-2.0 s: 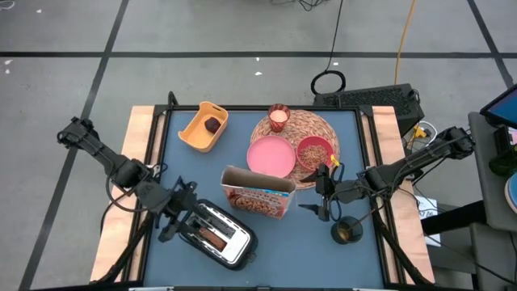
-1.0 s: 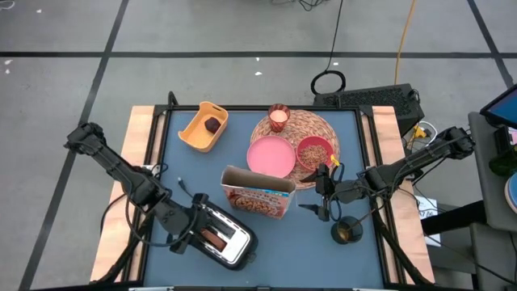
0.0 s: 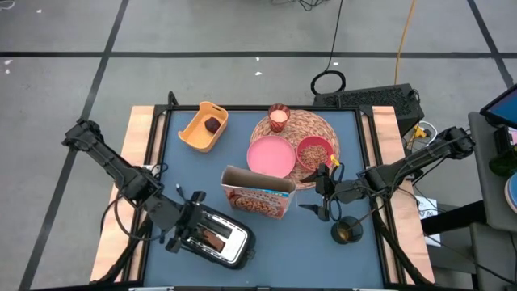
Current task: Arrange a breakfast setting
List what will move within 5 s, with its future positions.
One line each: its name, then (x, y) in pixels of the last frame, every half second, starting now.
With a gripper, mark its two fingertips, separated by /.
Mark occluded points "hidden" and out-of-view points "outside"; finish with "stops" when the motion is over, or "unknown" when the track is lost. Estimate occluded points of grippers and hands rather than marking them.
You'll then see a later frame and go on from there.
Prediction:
brown bagel half: (211, 240) (211, 240) (211, 240) (211, 241) (211, 242) (211, 242) (211, 242) (210, 227) (208, 208) (216, 165) (236, 123)
robot's left gripper: (212, 228)/(209, 237) (212, 228)/(209, 237) (212, 228)/(209, 236) (215, 226)/(211, 239) (214, 234)/(207, 247) (213, 237)/(210, 242) (213, 238)/(210, 242) (209, 231)/(207, 235) (207, 205)/(205, 209) (209, 160)/(208, 164) (231, 115)/(232, 119)

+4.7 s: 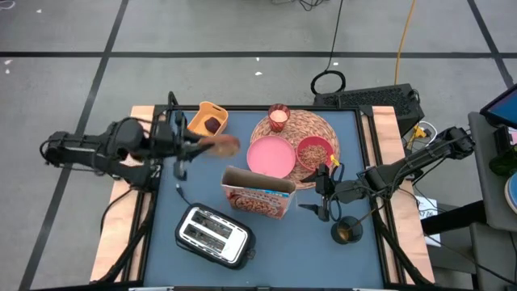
brown bagel half: (220, 145) (244, 115) (254, 113) (259, 130) (262, 139) (265, 145) (268, 151) stops
robot's left gripper: (215, 138)/(215, 143) (242, 105)/(243, 108) (251, 106)/(252, 108) (257, 122)/(258, 123) (263, 133)/(263, 134) (265, 140)/(266, 141) (264, 141)/(265, 142) (264, 142)/(266, 143) (266, 148)/(267, 149) stops
robot's right gripper: (298, 205)/(299, 182) (298, 205)/(299, 182) (298, 205)/(299, 182) (301, 204)/(300, 180) (304, 193)/(304, 168) (302, 176)/(304, 153) (301, 170)/(305, 146) stops

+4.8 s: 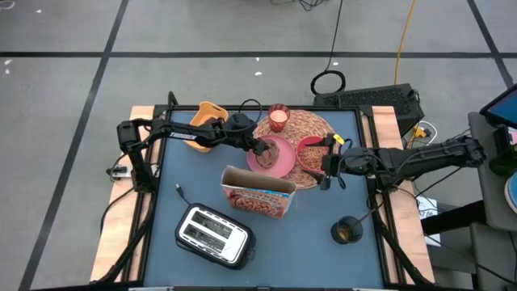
robot's left gripper: (264, 146)/(269, 148) (267, 146)/(272, 149) (266, 140)/(271, 143) (255, 114)/(261, 118) (216, 85)/(225, 90) (192, 95)/(201, 99) (199, 113)/(207, 116) (205, 121)/(213, 125) stops

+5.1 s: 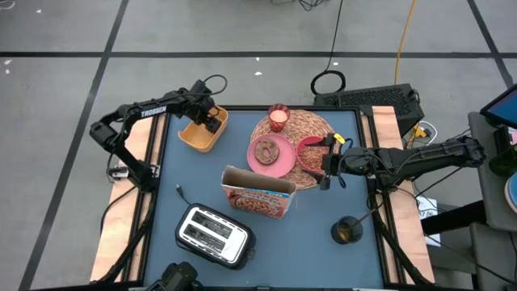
robot's left gripper: (207, 122)/(215, 127) (206, 121)/(216, 128) (207, 118)/(217, 126) (206, 121)/(217, 128) (208, 122)/(215, 127) (208, 119)/(215, 124) (205, 110)/(212, 114) (204, 109)/(211, 113) (205, 109)/(212, 113) (197, 111)/(210, 112) (198, 108)/(213, 108)

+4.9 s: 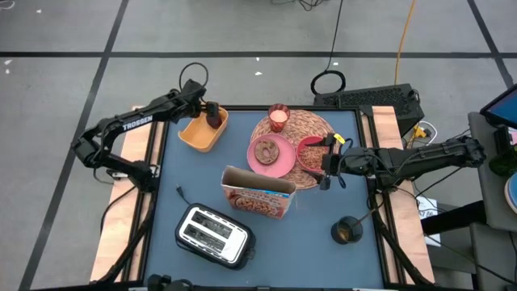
dark red apple: (214, 121) (214, 121) (214, 121) (214, 121) (213, 121) (213, 119) (214, 113) (212, 105) (227, 95) (242, 95) (249, 105)
robot's left gripper: (197, 108)/(212, 109) (202, 117)/(216, 113) (205, 121)/(219, 116) (206, 125)/(220, 121) (207, 125)/(218, 122) (206, 124)/(218, 122) (203, 118)/(215, 116) (202, 105)/(214, 105) (225, 90)/(234, 96) (243, 92)/(249, 103) (251, 103)/(255, 115)
robot's right gripper: (301, 169)/(305, 146) (301, 169)/(305, 146) (301, 169)/(305, 146) (301, 169)/(305, 146) (301, 169)/(305, 146) (301, 169)/(305, 146) (301, 169)/(305, 146) (301, 169)/(305, 146) (298, 157)/(306, 135) (302, 121)/(311, 101) (288, 109)/(290, 88)

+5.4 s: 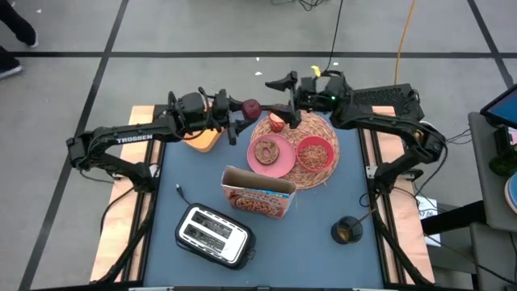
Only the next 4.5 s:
dark red apple: (251, 110) (252, 112) (252, 115) (253, 118) (256, 122) stops
robot's left gripper: (253, 106)/(257, 119) (254, 108)/(257, 122) (253, 112)/(257, 125) (253, 112)/(257, 126) (258, 120)/(261, 132) stops
robot's right gripper: (268, 104)/(267, 83) (260, 107)/(259, 87) (264, 115)/(257, 95) (261, 109)/(261, 86) (254, 122)/(252, 100) (257, 129)/(254, 107) (260, 133)/(256, 112) (258, 136)/(253, 115) (257, 129)/(255, 116) (258, 130)/(255, 117)

